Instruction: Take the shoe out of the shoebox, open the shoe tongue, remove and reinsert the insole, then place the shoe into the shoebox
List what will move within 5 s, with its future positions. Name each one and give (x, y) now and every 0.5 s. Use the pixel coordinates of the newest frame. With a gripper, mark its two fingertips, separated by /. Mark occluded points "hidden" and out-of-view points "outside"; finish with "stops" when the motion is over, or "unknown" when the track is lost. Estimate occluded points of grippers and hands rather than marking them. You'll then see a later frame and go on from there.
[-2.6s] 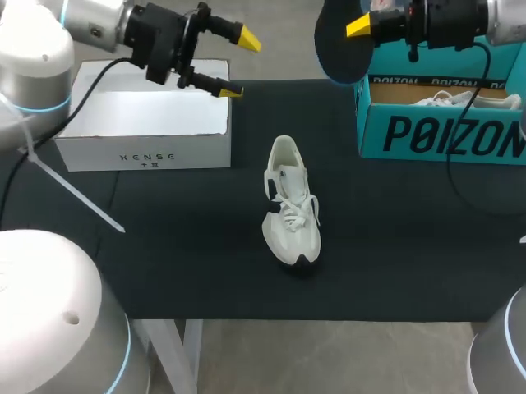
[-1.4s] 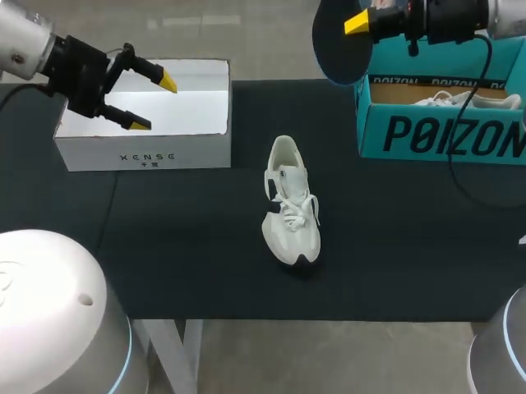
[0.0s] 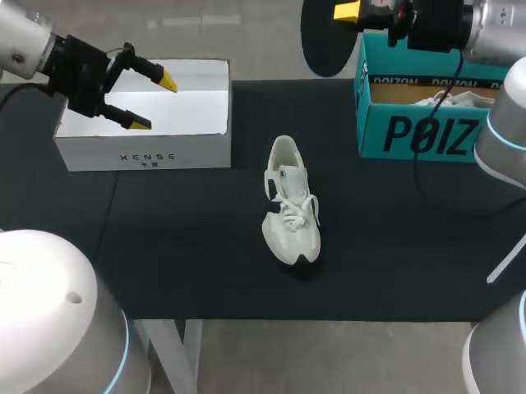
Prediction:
black insole: (330, 7) (330, 8) (330, 10) (321, 12) (304, 25) (293, 46) (291, 58) (288, 74) (282, 98) (279, 118) (280, 136)
right gripper: (334, 13)/(335, 16) (334, 16)/(335, 19) (333, 19)/(334, 21) (325, 21)/(325, 24) (309, 41)/(310, 43) (296, 66)/(297, 68) (293, 76)/(293, 78) (290, 93)/(291, 94) (284, 115)/(284, 116) (281, 132)/(282, 134) (282, 148)/(283, 149)

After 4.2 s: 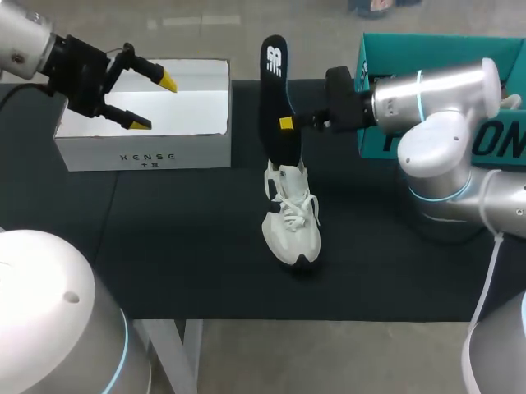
black insole: (279, 108) (280, 125) (283, 145) (288, 156) (289, 159) (291, 173) (291, 177) (292, 188) (293, 200) (293, 201) (293, 209)
right gripper: (280, 123)/(281, 125) (281, 139)/(282, 140) (283, 156)/(284, 158) (286, 163)/(287, 166) (288, 150)/(289, 154) (288, 162)/(289, 164) (291, 140)/(292, 146) (289, 146)/(290, 152) (286, 162)/(287, 166) (288, 153)/(288, 158) (284, 167)/(284, 169)

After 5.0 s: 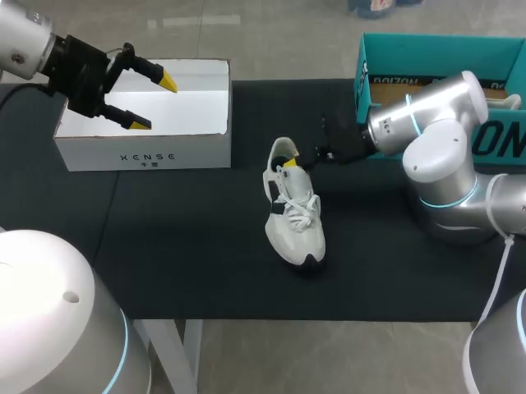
right gripper: (284, 167)/(284, 169) (279, 156)/(280, 159) (277, 151)/(279, 153) (281, 149)/(283, 151) (288, 145)/(291, 147) (292, 156)/(295, 157) (291, 167)/(295, 168) (288, 171)/(292, 171) (290, 163)/(294, 162) stops

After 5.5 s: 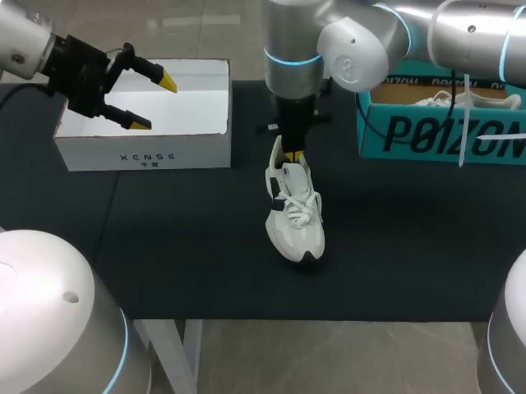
right gripper: (292, 163)/(297, 162) (282, 168)/(303, 167) (272, 173)/(310, 172) (265, 175)/(313, 174) (263, 173)/(312, 172) (266, 172)/(314, 171) (266, 169)/(313, 168) (270, 172)/(317, 171) (281, 175)/(309, 175) (293, 178)/(298, 178) (295, 179)/(300, 179)

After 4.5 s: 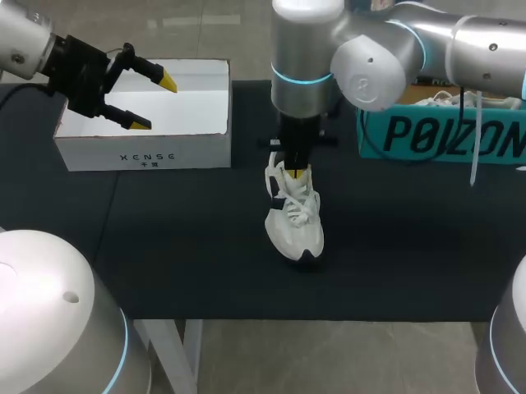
white sneaker: (293, 199) (293, 199) (293, 199) (293, 199) (293, 199) (293, 199) (293, 199) (300, 182) (288, 146) (292, 144) (301, 95)
right gripper: (293, 178)/(298, 178) (295, 179)/(300, 179) (279, 172)/(284, 169) (278, 155)/(282, 153) (280, 138)/(282, 134) (284, 152)/(282, 137) (290, 161)/(287, 151) (287, 145)/(285, 140) (289, 100)/(288, 94) (291, 98)/(290, 93) (329, 53)/(334, 48)

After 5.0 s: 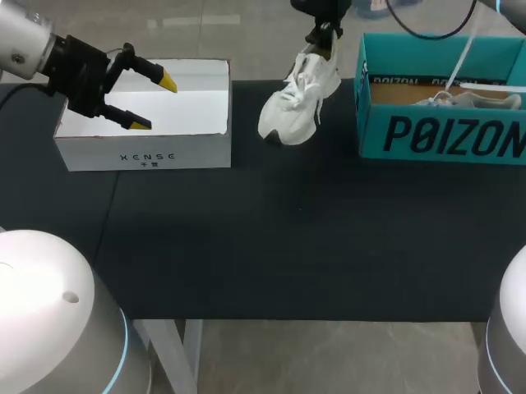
white sneaker: (301, 95) (306, 75) (338, 58) (370, 42) (403, 25) (425, 30) (427, 32) (452, 35) (450, 57) (451, 62) (445, 80)
right gripper: (329, 53)/(334, 48) (353, 44)/(362, 43) (391, 36)/(400, 34) (429, 27)/(437, 26) (467, 18)/(474, 17) (489, 28)/(496, 28) (491, 30)/(497, 30) (516, 34)/(523, 34) (510, 56)/(517, 56) (511, 61)/(519, 62) (502, 80)/(510, 80)

